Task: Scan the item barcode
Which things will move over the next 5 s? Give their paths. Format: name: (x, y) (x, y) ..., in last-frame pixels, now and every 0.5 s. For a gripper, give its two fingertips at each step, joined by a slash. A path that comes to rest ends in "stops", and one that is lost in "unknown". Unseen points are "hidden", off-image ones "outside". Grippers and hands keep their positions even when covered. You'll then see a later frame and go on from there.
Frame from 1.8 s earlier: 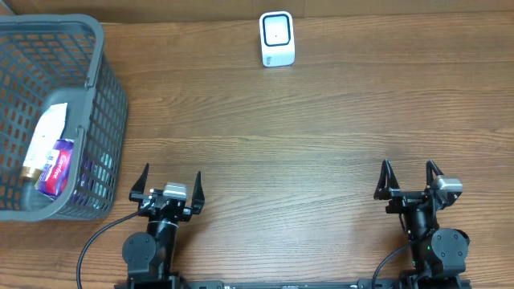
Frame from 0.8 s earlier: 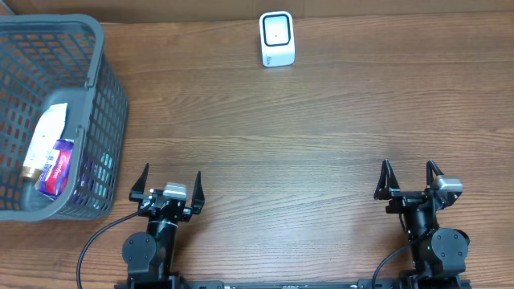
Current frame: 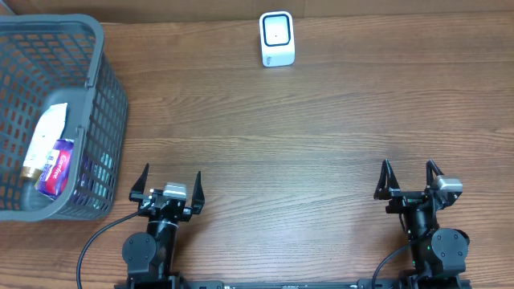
purple and red Carefree pack: (59, 169) (59, 169) (59, 169) hidden hidden hidden (59, 169) (59, 169) (59, 169) (59, 169) (51, 160)
robot's left gripper: (151, 165)/(195, 173) (150, 165)/(194, 173) (156, 159)/(198, 169) (152, 130)/(195, 142) (146, 99)/(191, 121) (140, 73)/(187, 103) (105, 70)/(159, 71) (12, 139)/(53, 103) (22, 163)/(57, 128) (25, 171)/(64, 143) (48, 162)/(88, 144)
robot's right gripper: (385, 161)/(426, 162) (385, 161)/(426, 162) (382, 162)/(422, 162) (389, 164)/(433, 162) (393, 143)/(441, 140) (386, 103)/(436, 104) (361, 103)/(402, 104) (360, 105)/(400, 106) (355, 107)/(394, 111) stops

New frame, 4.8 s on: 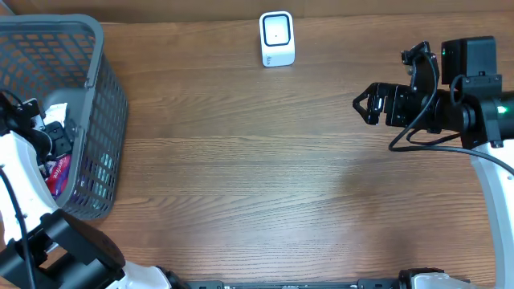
purple and red Carefree pack: (59, 169) (39, 147) (18, 125) (106, 120) (221, 119) (239, 129) stops
robot's left gripper: (41, 160)/(81, 140) (67, 169)/(87, 160) (20, 120)/(22, 119) (124, 53)/(126, 53) (242, 96)/(244, 97) (240, 114)/(264, 118) (190, 42)/(237, 41) (70, 37)/(126, 20) (68, 53)/(122, 37) (74, 58)/(126, 43) (75, 58)/(126, 43)
robot's right gripper: (354, 104)/(393, 108) (354, 104)/(393, 108) (354, 104)/(393, 108) (354, 104)/(393, 108) (355, 104)/(394, 108) (355, 106)/(394, 111) (355, 107)/(394, 111) (291, 95)/(322, 97) (247, 113)/(272, 119) (245, 118)/(269, 125) (256, 119)/(285, 126)

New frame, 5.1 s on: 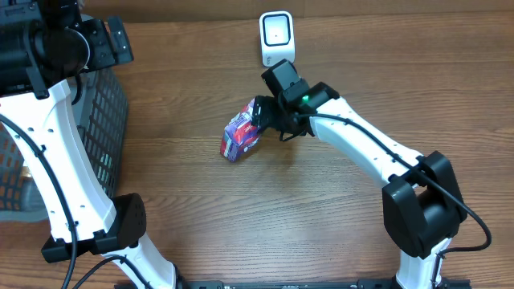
green and yellow packet: hidden (55, 166) (55, 166) (55, 166) (55, 166) (57, 161) (62, 117) (115, 80) (239, 122) (288, 143) (288, 149)
robot's left gripper: (72, 57)/(125, 44) (5, 109)/(50, 77) (20, 150)/(56, 120) (38, 162)/(72, 137) (45, 167)/(84, 153) (72, 158)/(74, 157) (39, 103)/(40, 103) (143, 45)/(144, 45) (273, 104)/(274, 104) (281, 139)/(302, 146) (205, 52)/(251, 56)
robot's right gripper: (257, 115)/(287, 122) (294, 90)/(329, 97) (293, 91)/(330, 96) (296, 92)/(333, 95) (296, 93)/(334, 96) (297, 93)/(335, 96) (297, 92)/(334, 96) (311, 73)/(348, 78) (427, 56)/(467, 79) (424, 61)/(463, 85) (423, 62)/(464, 86)

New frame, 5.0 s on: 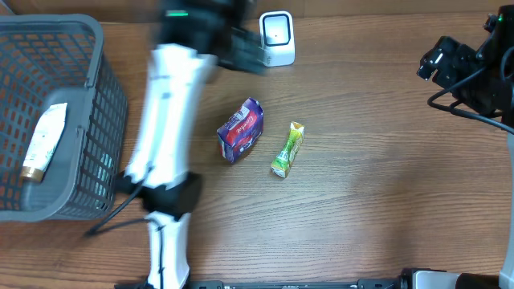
white tube with gold cap: (45, 141) (45, 141) (45, 141) (45, 141) (47, 140) (49, 139) (65, 130) (72, 127) (76, 124) (120, 123) (165, 121)
robot's left gripper: (205, 52)/(251, 56) (14, 96)/(66, 69) outside/(40, 97) (25, 129)/(70, 122) (33, 146)/(74, 141) (39, 148)/(57, 145) (69, 136)/(69, 136) (91, 129)/(93, 128) (99, 138)/(100, 137) (45, 59)/(46, 58) (177, 54)/(179, 54)
robot's right gripper: (423, 62)/(464, 86) (422, 64)/(464, 89) (422, 67)/(463, 92) (421, 69)/(464, 92) (420, 73)/(463, 97) (420, 76)/(463, 99) (420, 76)/(463, 100) (419, 78)/(462, 102) (419, 79)/(462, 103) (419, 79)/(462, 103) (418, 84)/(462, 108)

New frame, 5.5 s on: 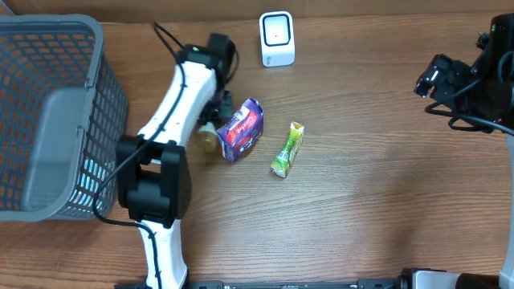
purple and red Carefree pack: (240, 131) (266, 139) (272, 142) stops
white tube with gold cap: (210, 119) (240, 131) stops
teal packet: (90, 183) (90, 183) (90, 183) (90, 183) (90, 183) (90, 183) (88, 183) (84, 181) (89, 163) (135, 88) (206, 85)
robot's left gripper: (209, 120)/(210, 120) (240, 135)/(251, 137) (216, 103)/(238, 107) (77, 73)/(125, 55) outside/(31, 120) (51, 189)/(75, 156) (74, 188)/(102, 161) (85, 181)/(95, 173) (63, 159)/(64, 158) (71, 39)/(71, 39) (261, 60)/(261, 60)
robot's right gripper: (419, 83)/(462, 107) (419, 83)/(462, 107) (419, 82)/(463, 105) (419, 83)/(463, 106) (419, 81)/(463, 104) (418, 80)/(463, 103) (417, 80)/(461, 103) (413, 81)/(456, 104) (412, 83)/(455, 105) (413, 81)/(455, 103) (443, 68)/(485, 94)

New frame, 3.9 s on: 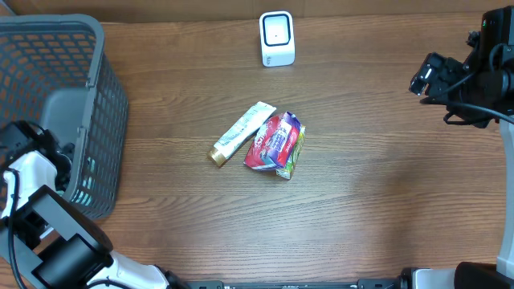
teal packet: (80, 178) (125, 103) (188, 76) (276, 121) (336, 152) stops
robot's left gripper: (76, 169)/(77, 168) (34, 58)/(35, 57) (232, 48)/(233, 48) (333, 116)/(333, 116) (337, 116)/(354, 127) (194, 24)/(244, 37) (129, 66)/(183, 65) (127, 125)/(181, 122) (145, 162)/(191, 155) (156, 162)/(199, 156) (164, 163)/(205, 157)
robot's right gripper: (412, 83)/(455, 105) (413, 81)/(455, 103) (431, 72)/(473, 96) (469, 66)/(512, 98) (468, 68)/(511, 100) (452, 81)/(493, 109) (448, 89)/(487, 117) (401, 124)/(435, 147) (368, 142)/(391, 162) (342, 153)/(362, 170) (347, 156)/(364, 170)

